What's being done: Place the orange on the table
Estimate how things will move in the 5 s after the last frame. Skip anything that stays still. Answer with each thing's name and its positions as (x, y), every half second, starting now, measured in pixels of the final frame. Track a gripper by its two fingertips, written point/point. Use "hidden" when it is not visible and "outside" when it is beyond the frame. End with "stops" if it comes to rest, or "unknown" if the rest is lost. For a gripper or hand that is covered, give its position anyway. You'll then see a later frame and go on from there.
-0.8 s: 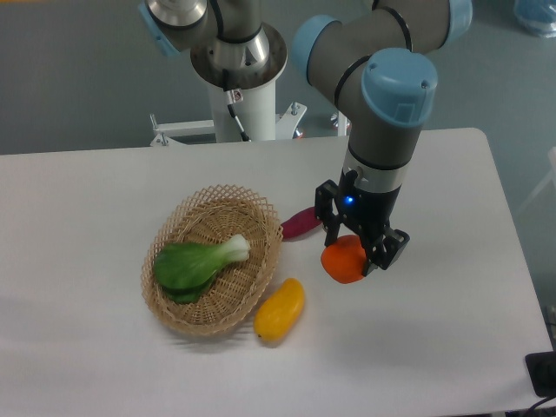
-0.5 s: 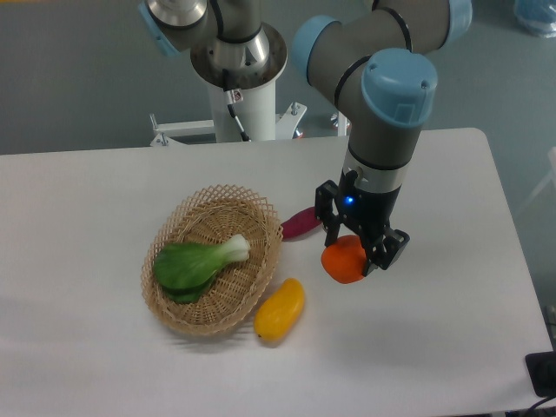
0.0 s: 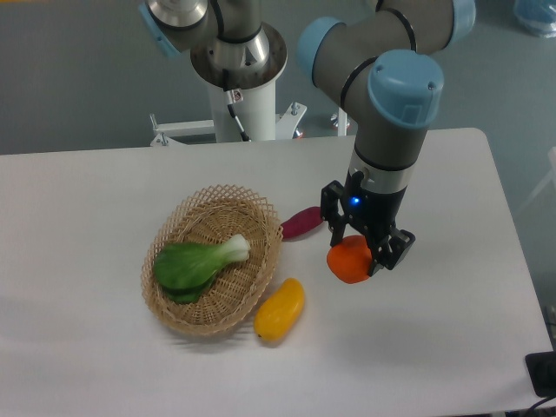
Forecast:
orange: (351, 259) (371, 261) (390, 264) (387, 261) (377, 257) (368, 253) (371, 255) (377, 258) (376, 264) (374, 269) (374, 269)
gripper: (364, 267)/(343, 251) (391, 264)/(372, 247) (408, 274)/(392, 257) (411, 261)/(396, 245) (395, 259)/(379, 242) (376, 260)/(361, 243) (379, 263)/(359, 241) (385, 268)/(358, 237) (388, 269)/(360, 237) (408, 281)/(371, 248) (431, 270)/(388, 236)

